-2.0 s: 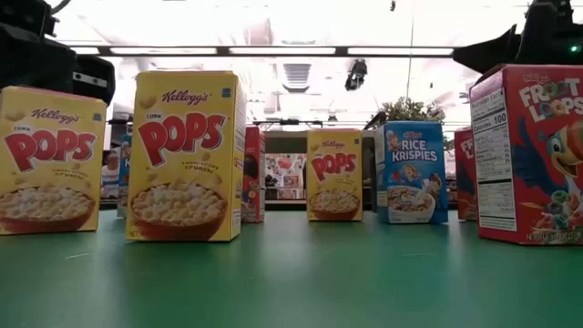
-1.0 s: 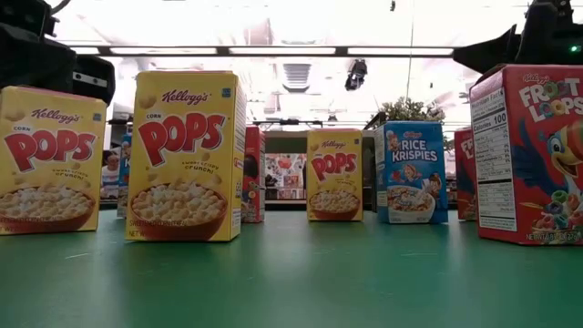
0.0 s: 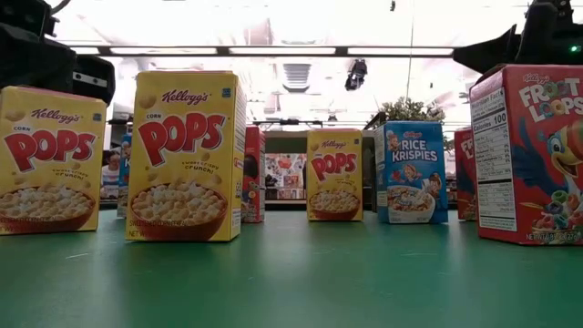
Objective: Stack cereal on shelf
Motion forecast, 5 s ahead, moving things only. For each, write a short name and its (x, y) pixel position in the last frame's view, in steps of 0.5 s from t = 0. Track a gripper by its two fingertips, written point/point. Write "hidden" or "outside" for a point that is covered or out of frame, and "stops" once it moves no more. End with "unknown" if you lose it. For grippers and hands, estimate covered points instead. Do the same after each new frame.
robot's left gripper: (70, 57)/(70, 57) (70, 57)/(70, 57) (78, 46)/(78, 46) outside outside outside (177, 12)/(177, 12) outside stops
robot's right gripper: (444, 70)/(444, 71) (444, 70)/(444, 71) (445, 64)/(444, 68) (445, 54)/(445, 59) (414, 25)/(414, 29) (369, 26)/(370, 28) (322, 40)/(323, 43) (315, 66)/(316, 70) (313, 95)/(312, 103) (236, 106)/(244, 116) (236, 138)/(243, 144)

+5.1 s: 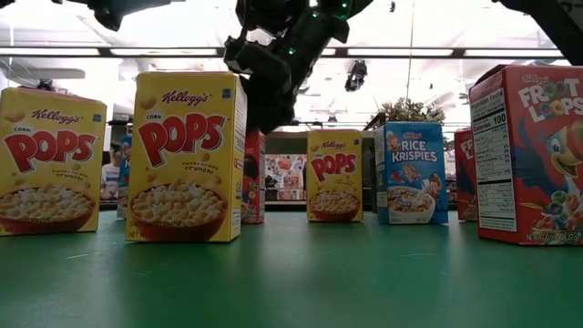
red Froot Loops cereal box: (235, 175) (235, 172) (239, 80) (252, 79) (248, 95) (251, 100) (255, 102) (256, 103) (256, 103) (248, 104) (239, 104)
robot's right gripper: (236, 138)/(242, 144) (237, 129)/(241, 134) (244, 33)/(247, 42) (255, 65)/(259, 69) (252, 78)/(255, 82) (252, 79)/(256, 84) (248, 74)/(255, 82) (252, 36)/(258, 45) (293, 85)/(294, 86) (265, 112)/(265, 112) (249, 107)/(249, 107)

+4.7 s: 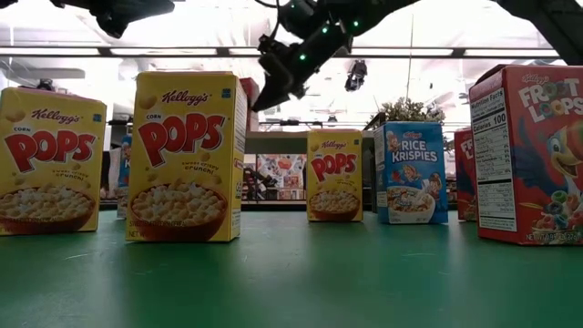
robot's right gripper: (252, 108)/(252, 108) (239, 107)/(239, 107) (239, 105)/(239, 105) (229, 107)/(229, 107) (234, 105)/(235, 105) (236, 108)/(236, 108) (238, 111)/(238, 111) (261, 96)/(261, 96) (269, 123)/(269, 123) (254, 113)/(254, 113) (248, 123)/(248, 123)

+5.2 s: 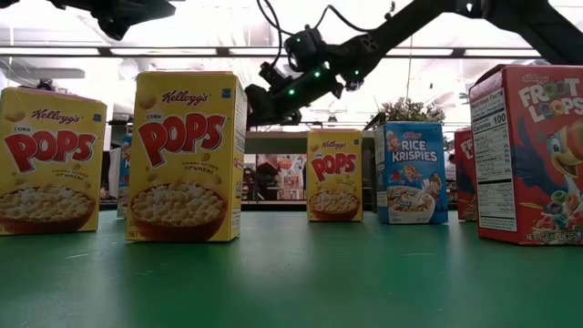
robot's right gripper: (244, 122)/(244, 122) (250, 128)/(251, 128) (253, 119)/(253, 119) (247, 123)/(248, 123) (243, 107)/(244, 107) (235, 110)/(235, 110) (242, 103)/(243, 103) (250, 124)/(251, 124) (236, 123)/(236, 123) (229, 118)/(229, 118) (222, 120)/(222, 120)

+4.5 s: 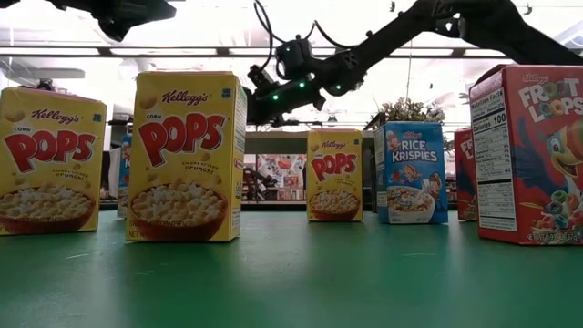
robot's left gripper: (175, 13)/(175, 13) (175, 14)/(175, 14) (175, 13)/(175, 13) (174, 27)/(174, 27) (198, 20)/(198, 20) outside (202, 19)/(202, 19) (188, 36)/(188, 35) (140, 7)/(140, 7) outside outside
robot's right gripper: (229, 118)/(229, 118) (222, 120)/(222, 120) (222, 115)/(222, 115) (228, 93)/(228, 93) (253, 48)/(253, 48) (290, 17)/(290, 18) (297, 23)/(297, 23) stops

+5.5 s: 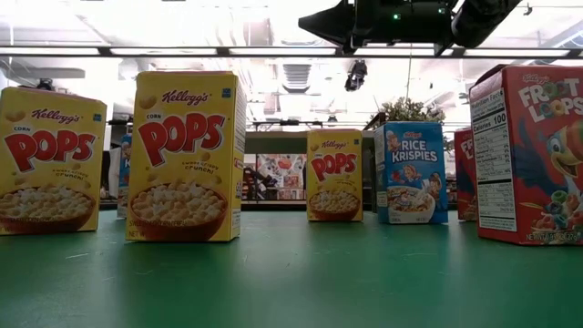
yellow Corn Pops cereal box: (48, 161) (48, 161) (48, 161) (48, 161) (48, 161) (48, 161) (48, 161) (48, 161) (64, 131) (102, 54) (167, 9)
robot's left gripper: outside (77, 2)/outside (85, 9)/outside (86, 31)/(77, 10) (78, 63)/(68, 50) (73, 57)/(62, 45) (68, 91)/(65, 78) (68, 112)/(65, 103) (69, 113)/(67, 105) (101, 24)/(94, 8) outside
robot's right gripper: (298, 22)/(299, 22) (298, 22)/(299, 22) (298, 24)/(298, 24) (298, 26)/(298, 27) (298, 27)/(298, 27) (298, 29)/(298, 29) (298, 29)/(298, 29) (298, 29)/(298, 29) (298, 30)/(298, 30) (298, 30)/(298, 30) outside

